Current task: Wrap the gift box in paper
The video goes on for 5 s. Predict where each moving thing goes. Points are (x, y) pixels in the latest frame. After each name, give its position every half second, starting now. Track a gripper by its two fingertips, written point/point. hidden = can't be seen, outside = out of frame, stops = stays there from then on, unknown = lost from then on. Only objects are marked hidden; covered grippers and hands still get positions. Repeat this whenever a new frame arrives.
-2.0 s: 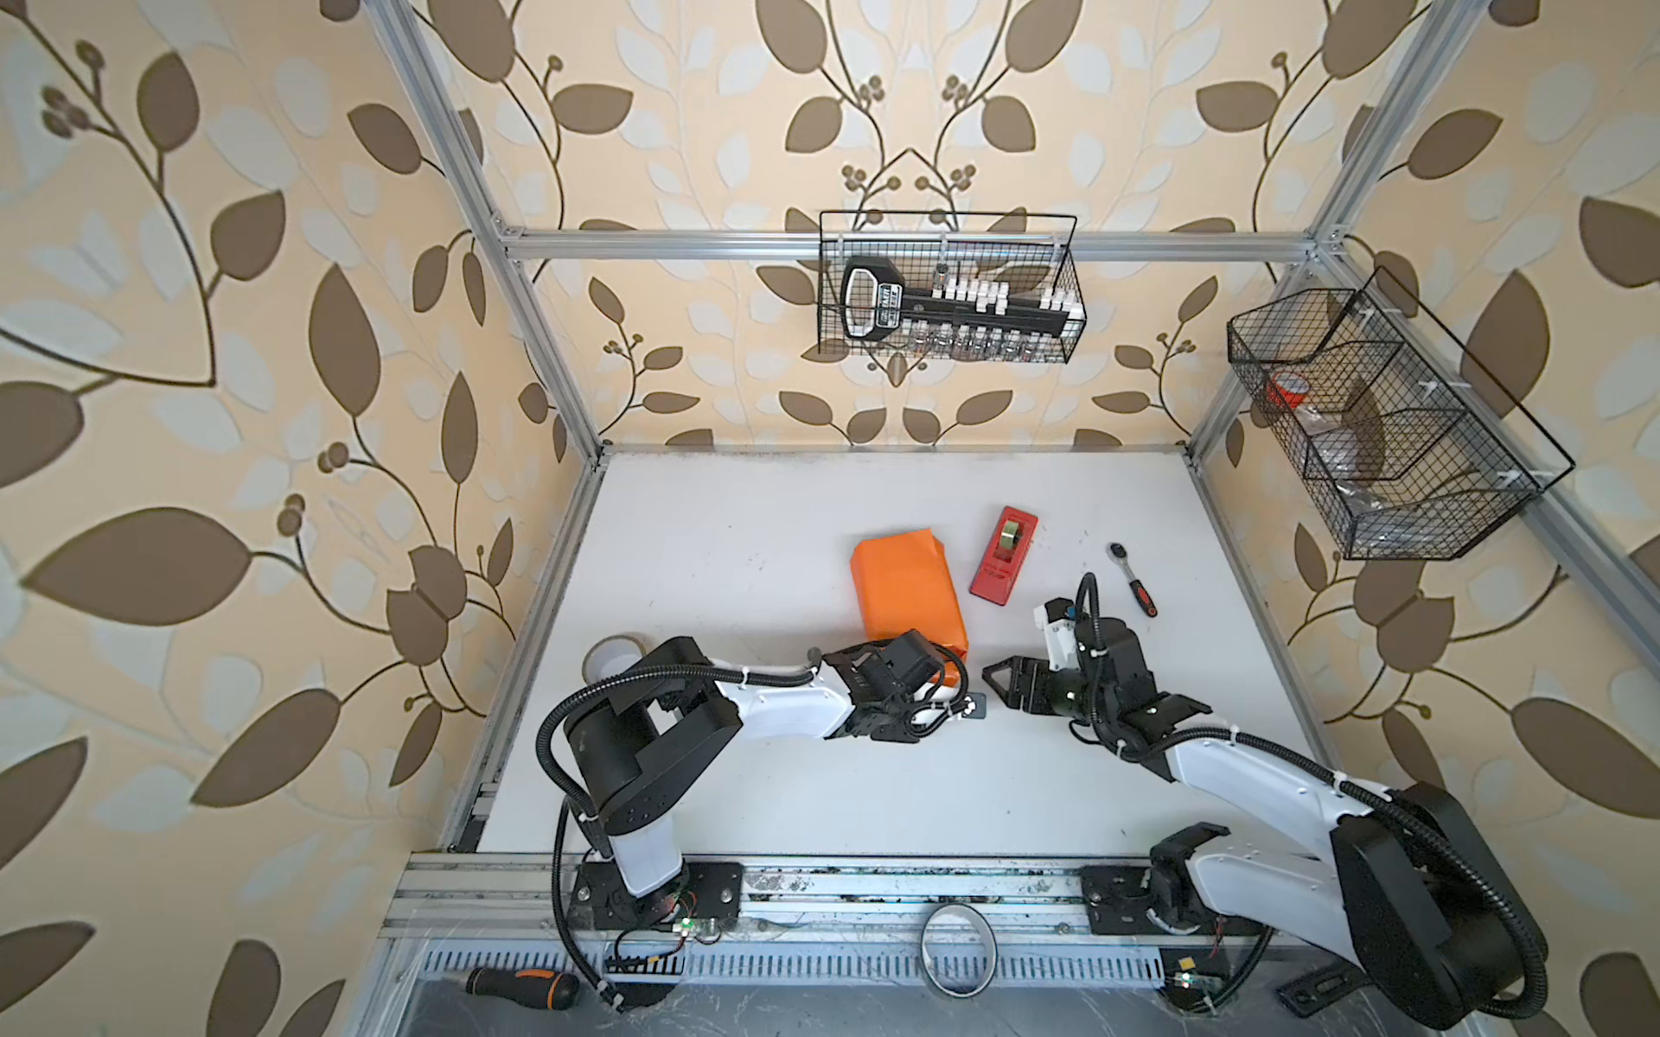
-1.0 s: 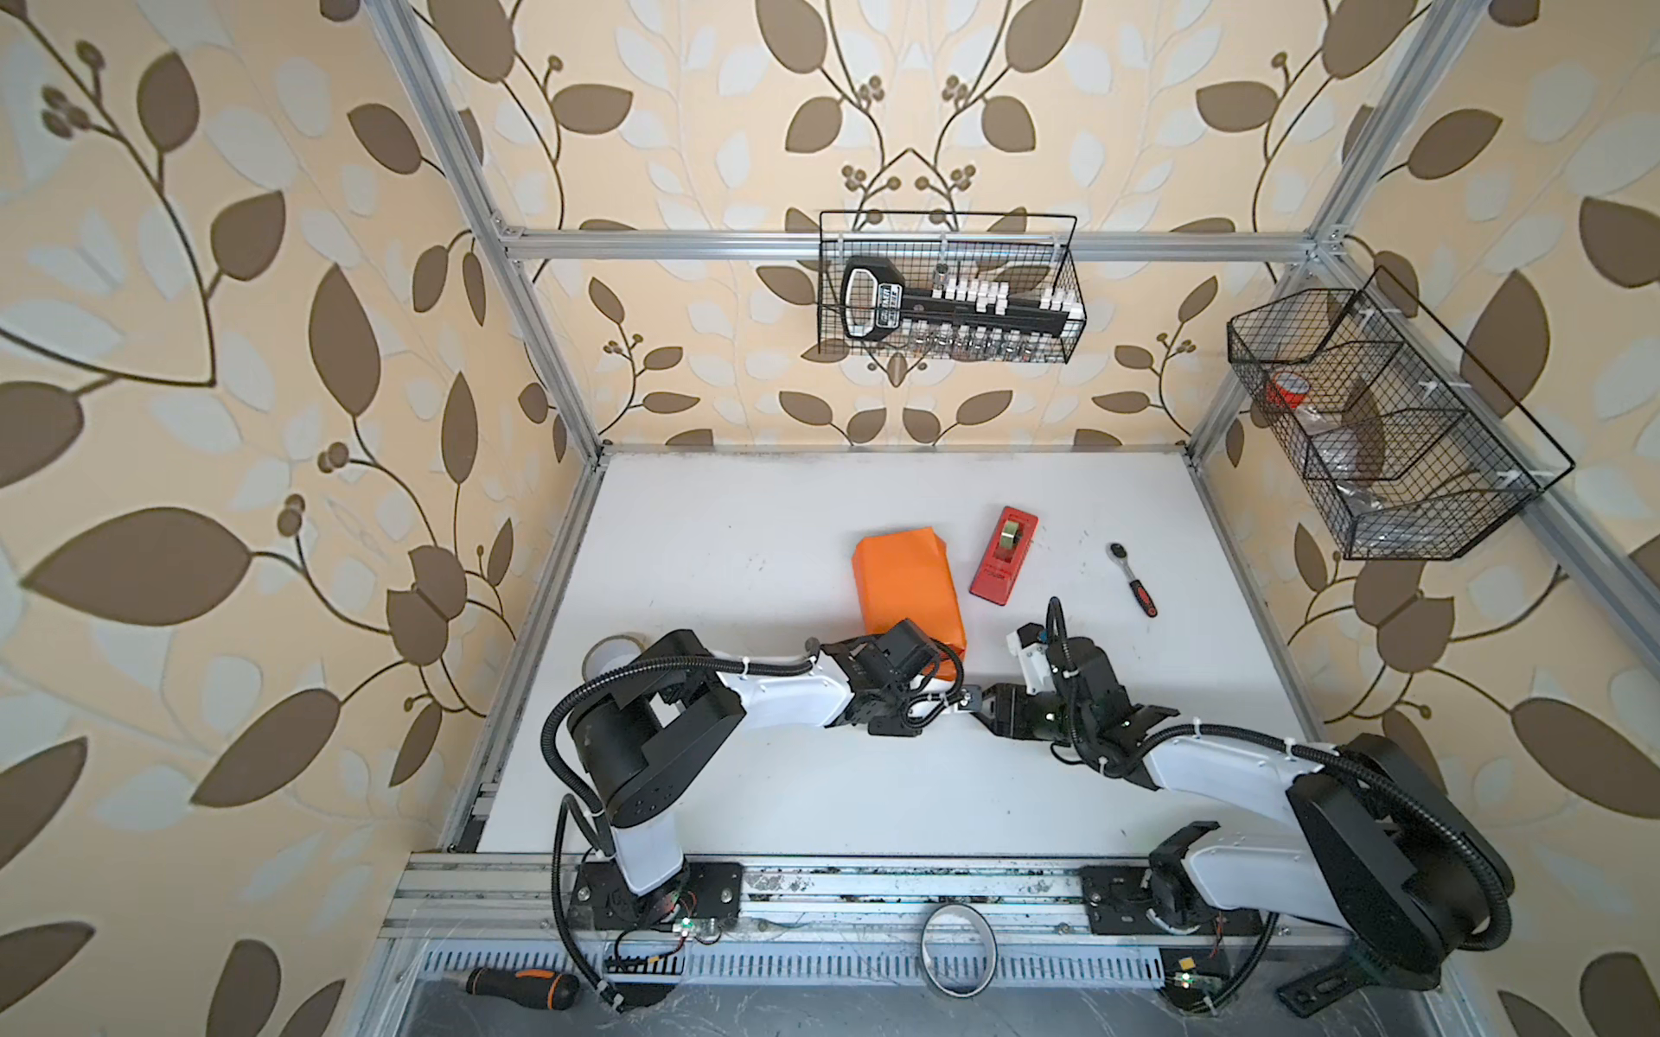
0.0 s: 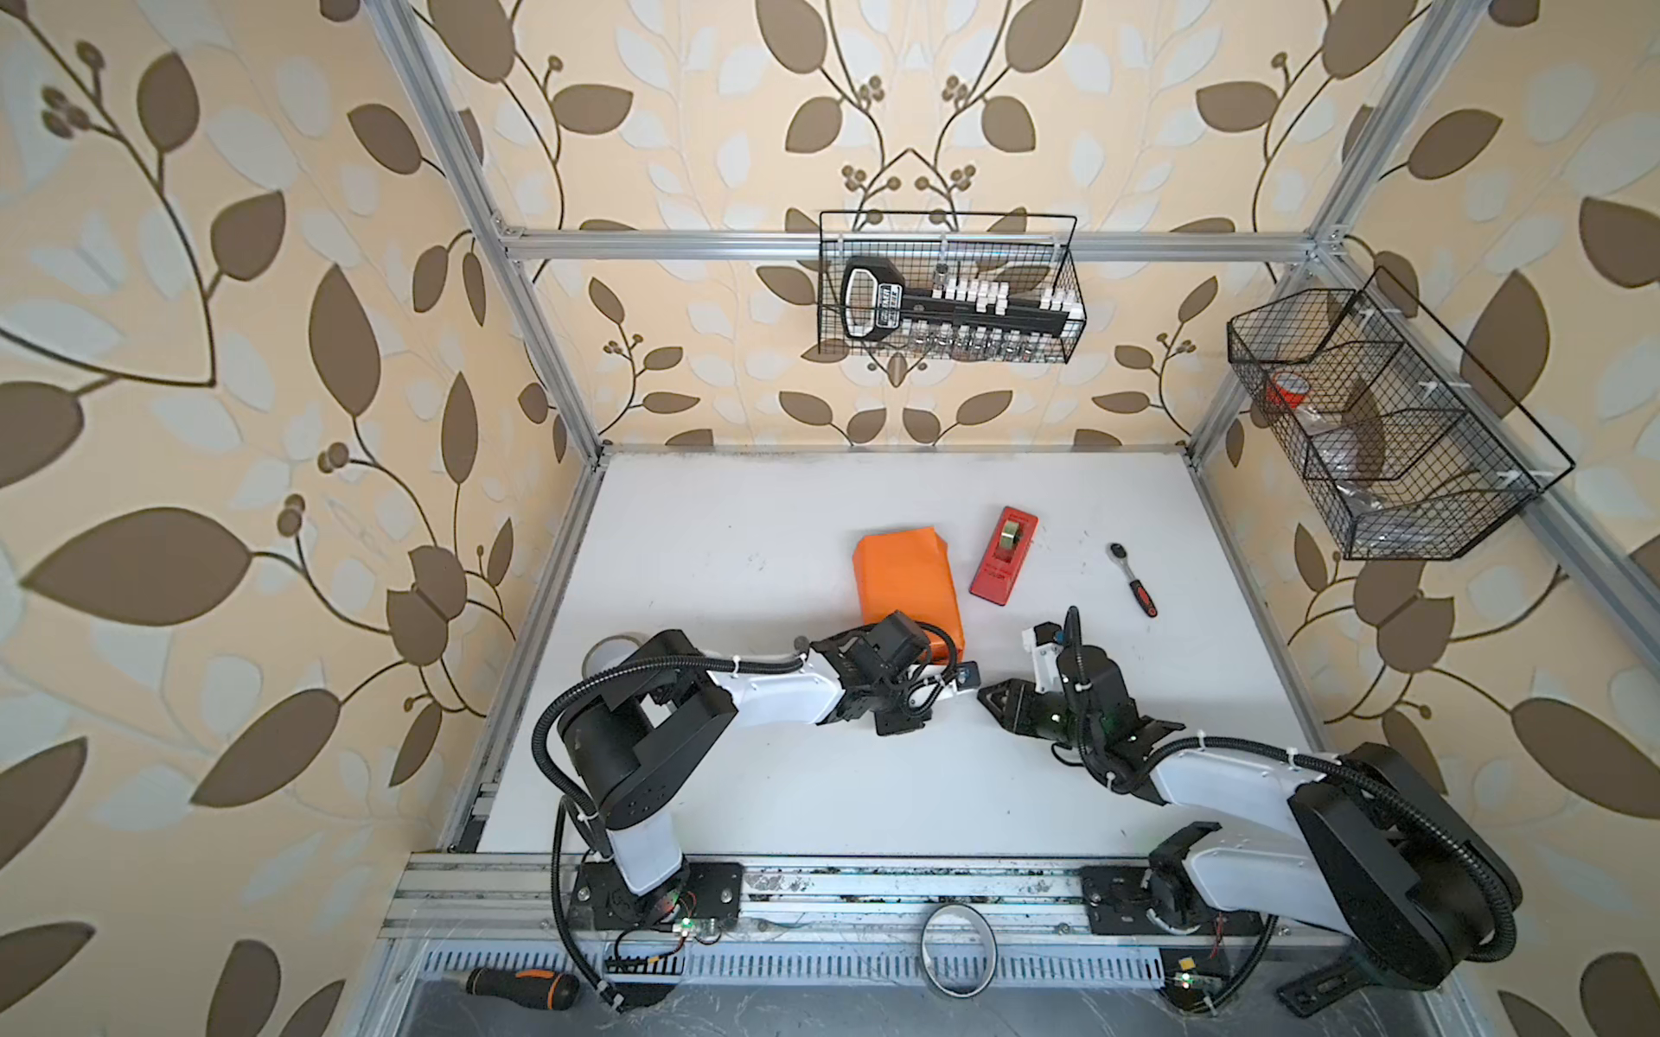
right gripper: (978, 690)/(978, 697) (980, 694)/(980, 701) (965, 701)/(965, 708) (945, 700)/(945, 708) (940, 692)/(940, 700) stops

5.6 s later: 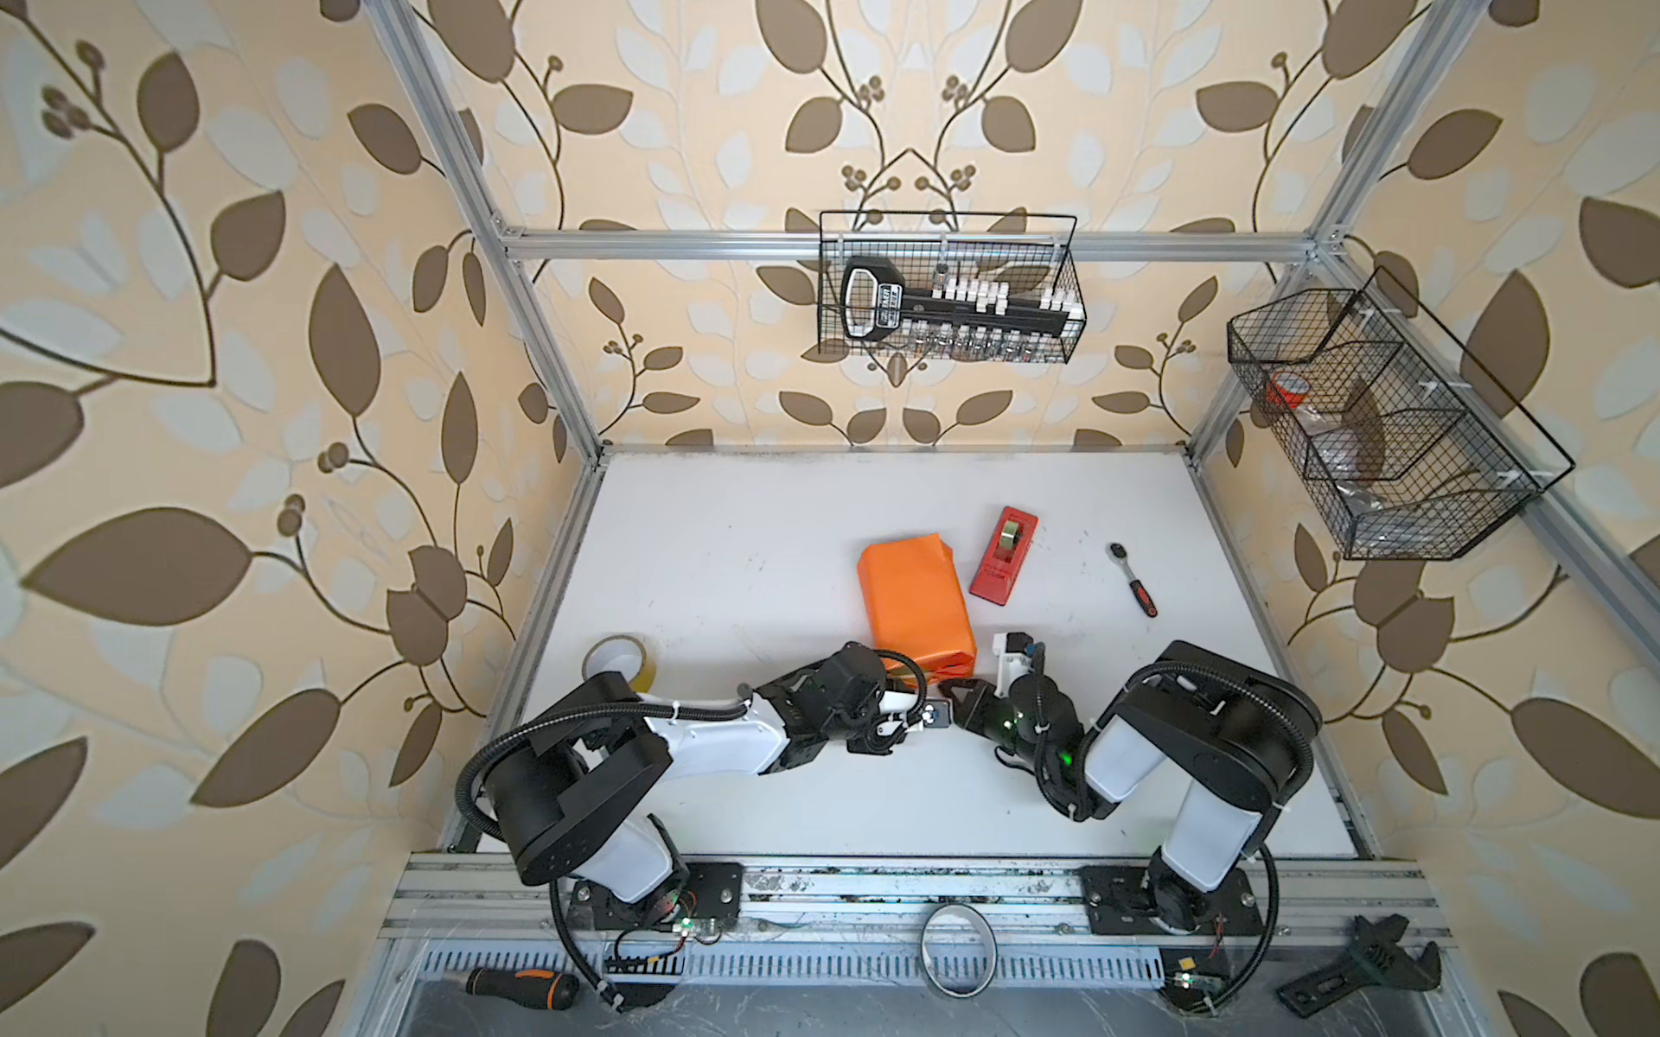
right gripper: (939, 682)/(939, 690) (940, 682)/(940, 690) (942, 682)/(942, 690) (944, 684)/(944, 692) (964, 676)/(968, 689) (948, 632)/(969, 666) (939, 636)/(960, 668) (942, 642)/(963, 675) (943, 669)/(968, 706) (941, 702)/(971, 744) (938, 695)/(966, 738)

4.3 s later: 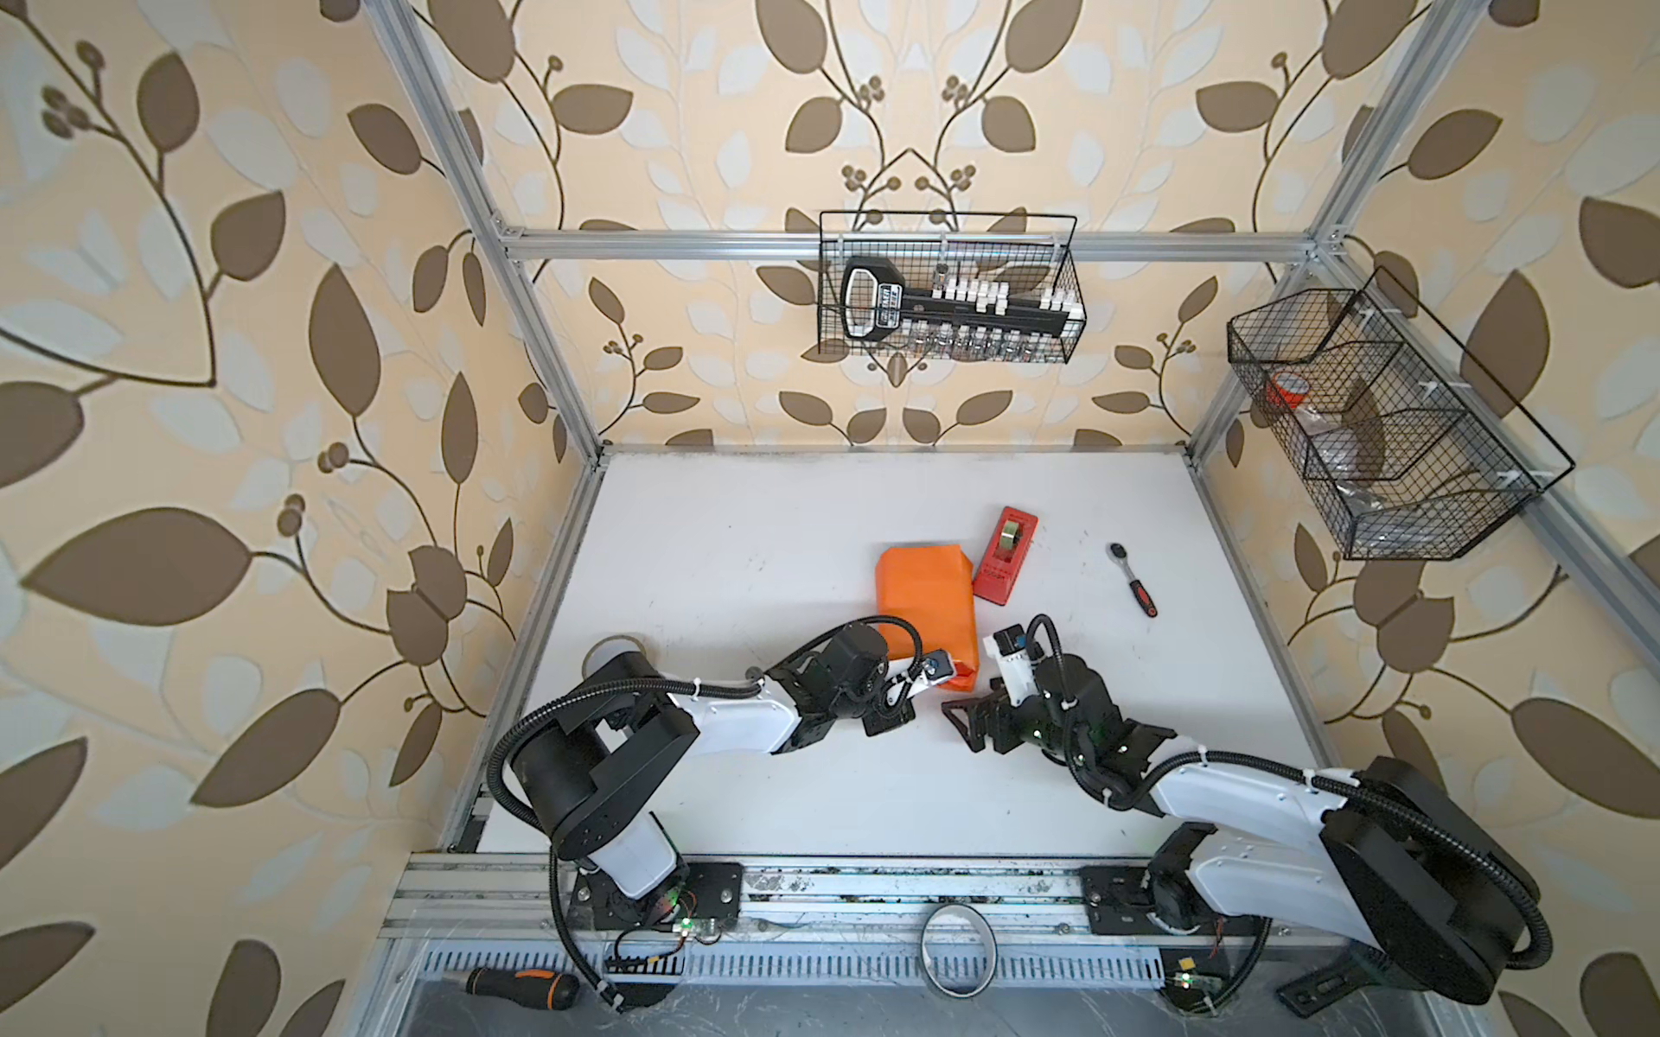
right gripper: (942, 705)/(973, 747) (939, 698)/(968, 741) (937, 691)/(963, 735) (937, 687)/(962, 731) (938, 683)/(962, 727) (939, 679)/(962, 723) (939, 676)/(962, 720) (936, 674)/(962, 718) (936, 674)/(962, 718) (938, 671)/(964, 716) (956, 653)/(981, 701)

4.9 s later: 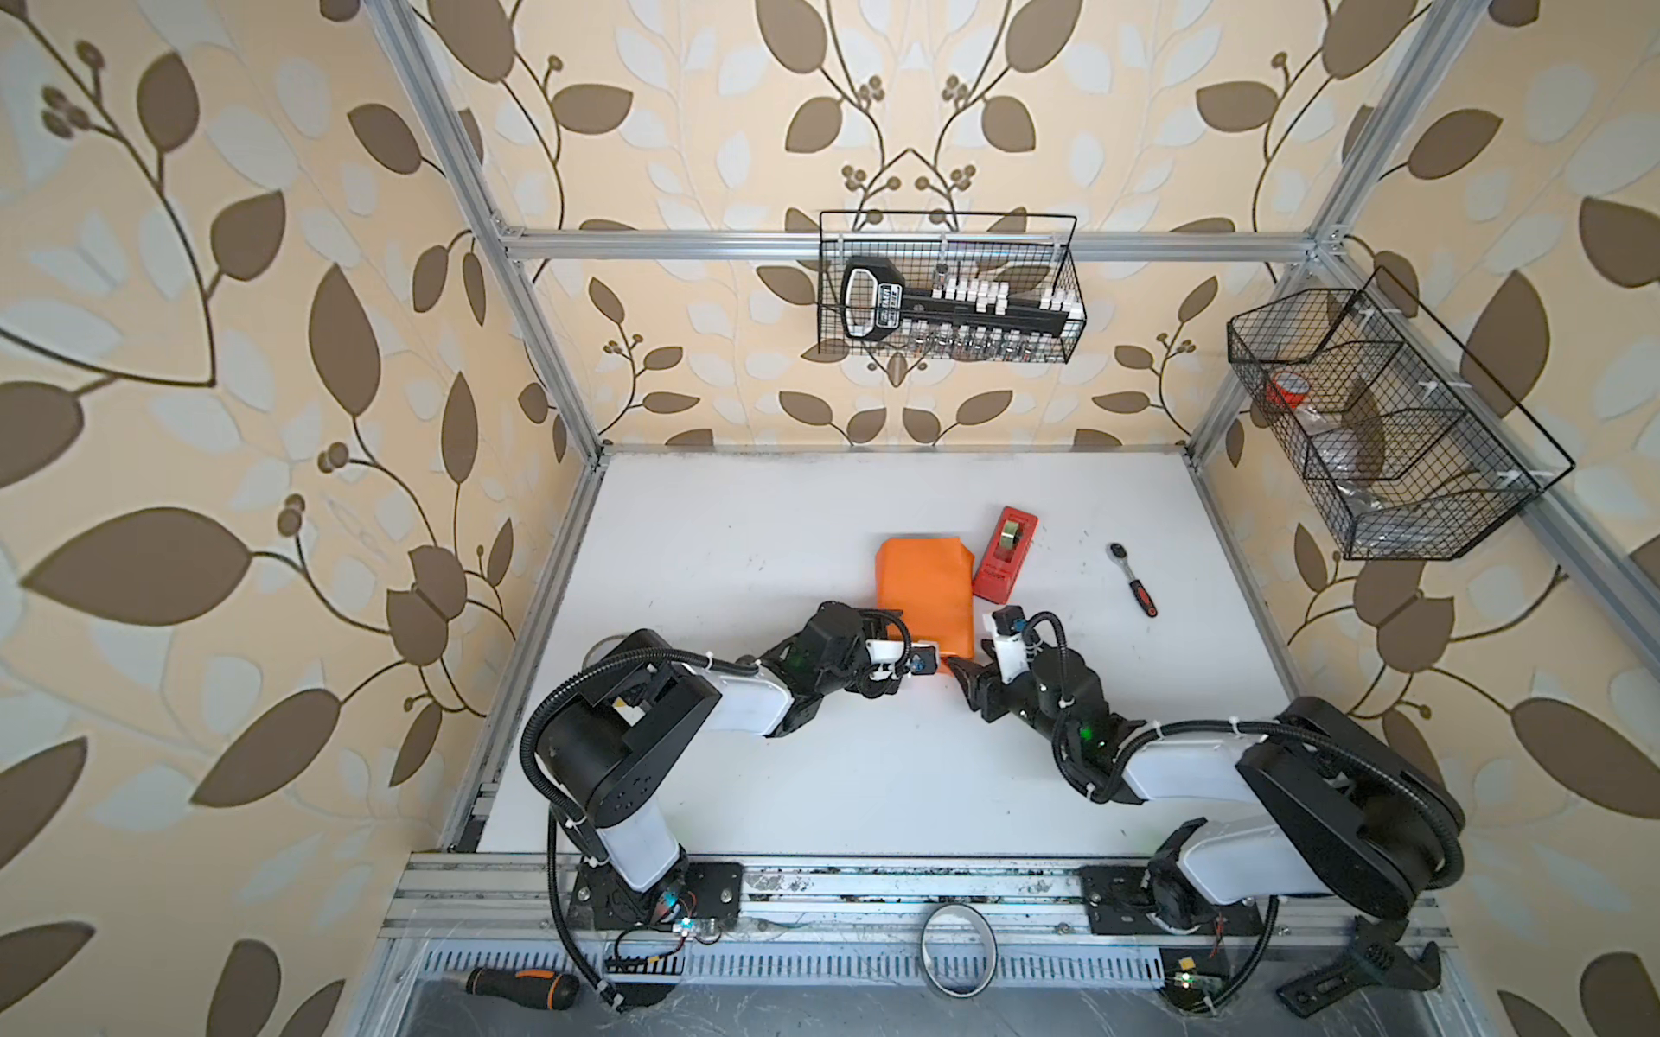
right gripper: (947, 661)/(973, 708) (995, 622)/(1014, 674) (1016, 576)/(1026, 613) (1000, 539)/(1003, 563) (996, 542)/(999, 560) (998, 545)/(999, 557) (999, 546)/(999, 553) (999, 542)/(999, 550) (999, 539)/(999, 547) (993, 557)/(993, 565) (978, 573)/(978, 581)

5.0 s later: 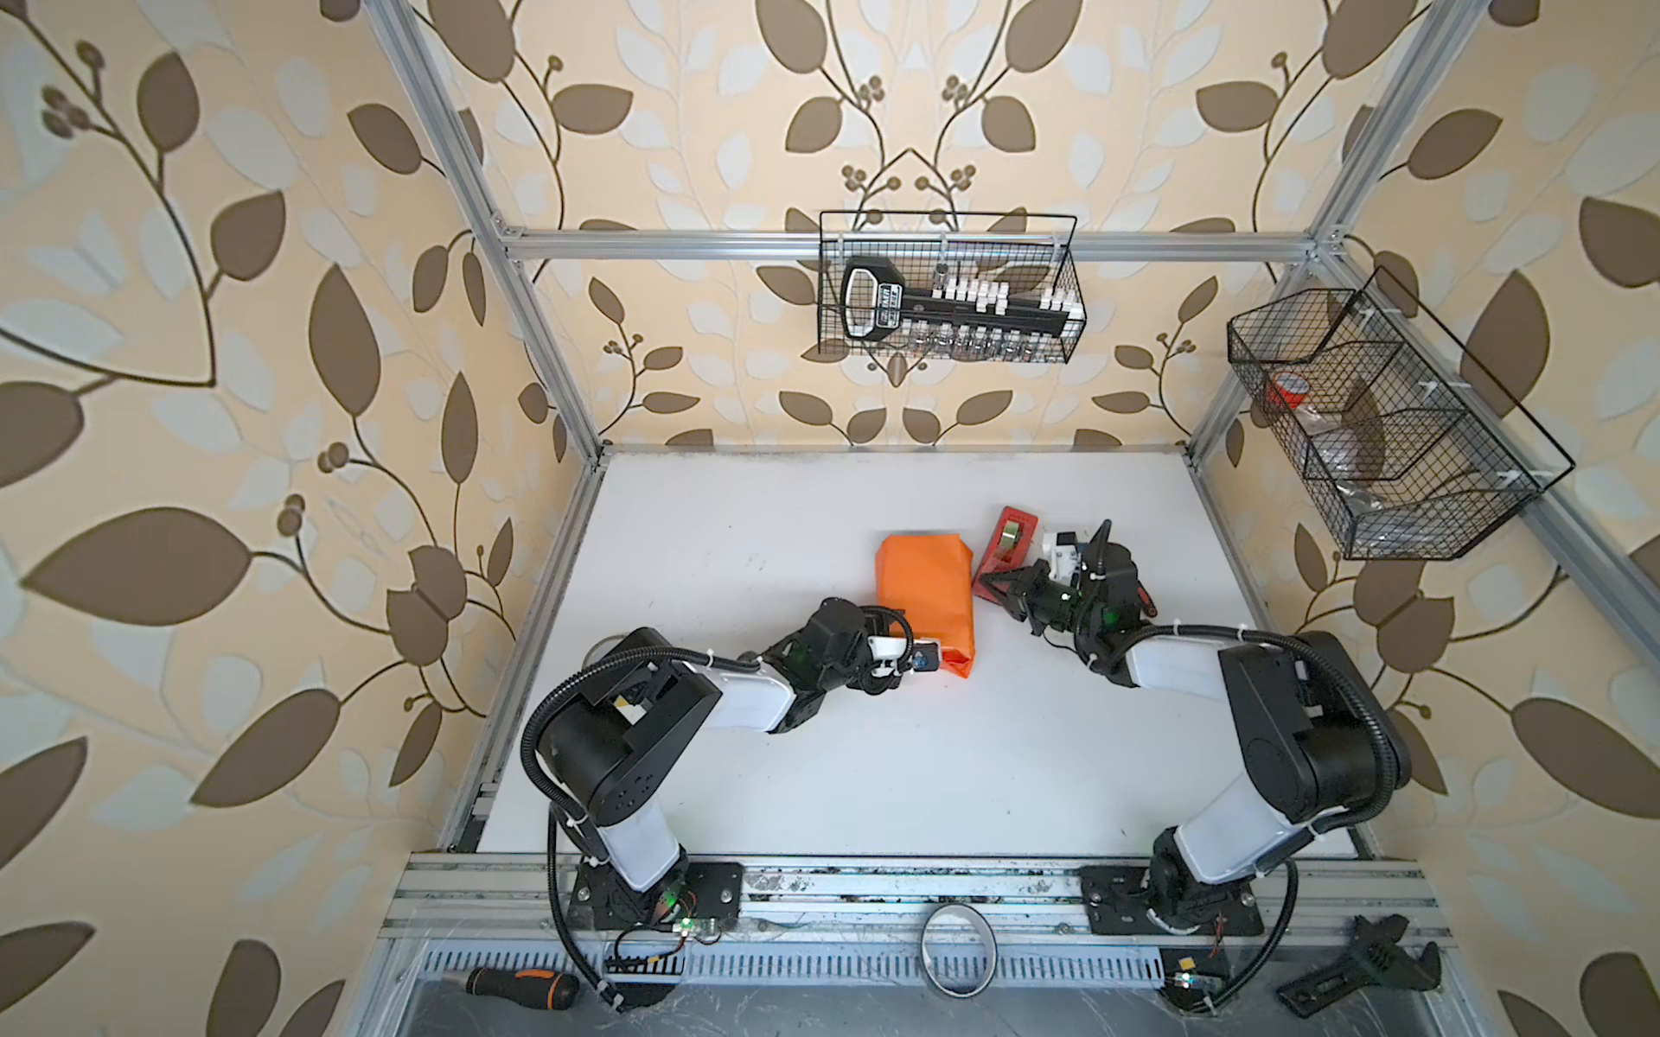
right gripper: (978, 573)/(978, 581) (980, 596)/(980, 604) (988, 594)/(988, 601) (997, 605)/(997, 613) (991, 623)/(991, 631) (965, 655)/(965, 660) (933, 681)/(933, 686) (932, 674)/(932, 679) (941, 675)/(941, 682) (947, 681)/(947, 689) (931, 689)/(931, 696)

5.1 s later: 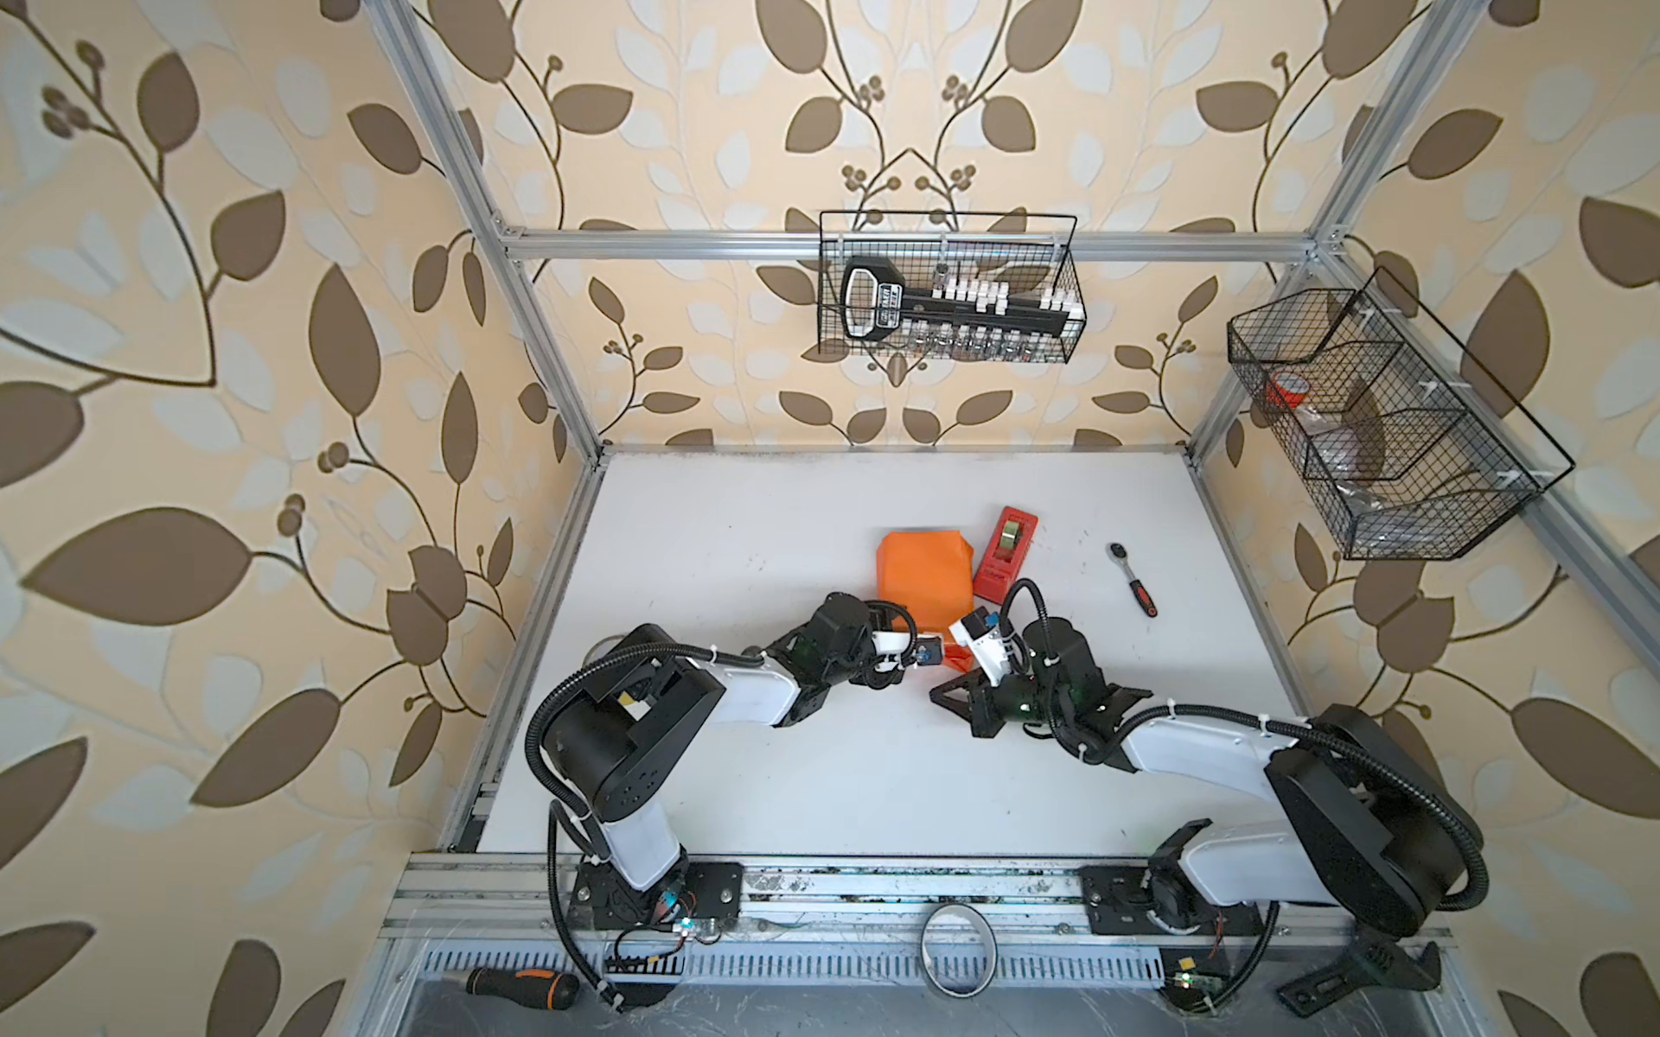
right gripper: (929, 690)/(929, 697) (931, 674)/(931, 682) (934, 664)/(934, 671) (931, 667)/(931, 674) (932, 669)/(932, 677) (934, 668)/(934, 676) (937, 663)/(937, 671) (938, 655)/(938, 666) (939, 648)/(939, 661) stops

